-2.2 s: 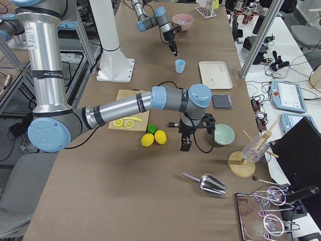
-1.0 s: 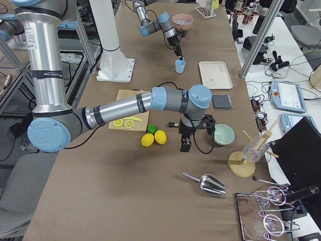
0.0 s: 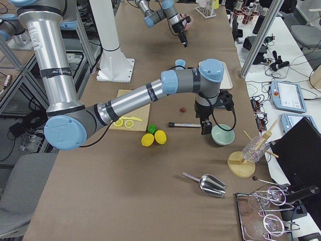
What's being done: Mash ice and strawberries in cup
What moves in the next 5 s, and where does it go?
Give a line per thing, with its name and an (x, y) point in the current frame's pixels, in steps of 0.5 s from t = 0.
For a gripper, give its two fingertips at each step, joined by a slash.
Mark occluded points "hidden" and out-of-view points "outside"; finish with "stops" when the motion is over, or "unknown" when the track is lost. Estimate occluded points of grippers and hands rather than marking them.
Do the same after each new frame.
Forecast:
red strawberry: (183, 109) (183, 109) (183, 109) (183, 109) (183, 109) (183, 109) (183, 109) (184, 109) (183, 95) (182, 78) (181, 62)
robot's left gripper: (188, 46)/(187, 49) (200, 25)/(199, 29) (202, 15)/(201, 19) stops
robot's right gripper: (198, 119)/(203, 134) (205, 120)/(214, 134) (201, 104)/(209, 116) (194, 95)/(199, 105) (186, 100)/(191, 111) (180, 103)/(185, 113) (180, 105)/(184, 114) (182, 107)/(184, 112) (188, 95)/(190, 98) (186, 67)/(188, 71) (182, 60)/(183, 63)

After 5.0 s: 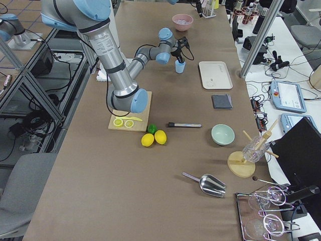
robot's right gripper: (182, 60)/(183, 63) (182, 59)/(183, 62) (179, 57)/(182, 64) (184, 58)/(186, 67) (195, 75)/(196, 85) (197, 103)/(198, 114) (198, 114)/(199, 125) (195, 119)/(196, 130) stops

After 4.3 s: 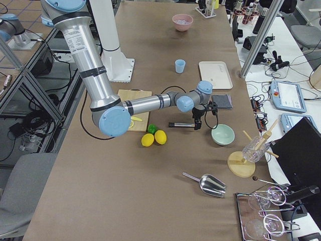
steel muddler with black tip: (185, 125) (184, 125) (184, 126) (186, 118) (189, 101) (193, 85) (193, 71) (191, 59) (188, 47) stops
robot's left gripper: (206, 10)/(204, 15) (206, 11)/(204, 15) (205, 11)/(204, 15) (205, 11)/(204, 15) (207, 6)/(206, 10) outside/(203, 1) outside outside outside stops
robot's right gripper: (194, 119)/(196, 129) (194, 121)/(196, 131) (193, 124)/(195, 130) (196, 121)/(197, 124) (201, 108)/(202, 111) (204, 85)/(206, 89) (201, 63)/(204, 66) (201, 52)/(203, 54) (195, 37)/(198, 40) (190, 39)/(192, 42) (192, 35)/(194, 38)

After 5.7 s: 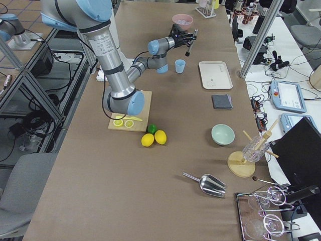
steel muddler with black tip: (192, 43) (188, 45) (184, 47) (183, 50) (183, 50) (182, 49) (182, 48) (182, 50) (183, 53) (184, 55) (188, 49)
robot's right gripper: (194, 35)/(196, 37) (188, 37)/(190, 39) (187, 40)/(189, 42) (185, 43)/(187, 45) (183, 46)/(185, 48) (183, 48)/(185, 50) (184, 41)/(186, 43) (186, 37)/(188, 39) (188, 41)/(190, 43) (186, 47)/(188, 49) (187, 42)/(189, 44)

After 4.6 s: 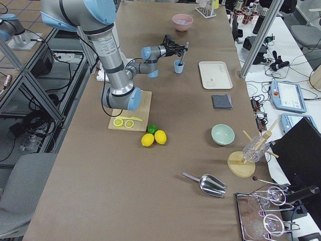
steel muddler with black tip: (184, 55) (188, 49) (193, 42) (199, 56) (206, 76) (208, 94) (199, 109) (192, 119) (188, 121) (184, 123) (184, 124)
robot's left gripper: outside/(195, 2) outside/(196, 2) outside/(196, 2) outside/(197, 2) outside/(197, 2) outside/(198, 2) outside/(198, 3) stops
robot's right gripper: (186, 48)/(188, 50) (188, 41)/(190, 43) (193, 32)/(195, 34) (211, 45)/(213, 47) (224, 73)/(226, 76) (218, 91)/(219, 94) (208, 111)/(209, 114) (200, 118)/(200, 121) (194, 120)/(195, 123) (193, 123)/(193, 126) (196, 117)/(197, 127)

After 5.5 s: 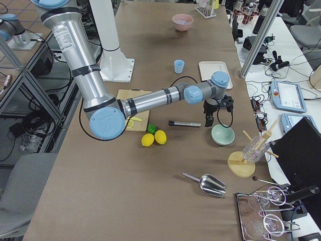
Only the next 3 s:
robot's left gripper: (197, 2)/(196, 6) (197, 1)/(195, 4) (196, 1)/(195, 4) outside outside stops
robot's right gripper: (205, 114)/(207, 127) (195, 131)/(198, 146) (179, 155)/(181, 173) (174, 163)/(176, 182) stops

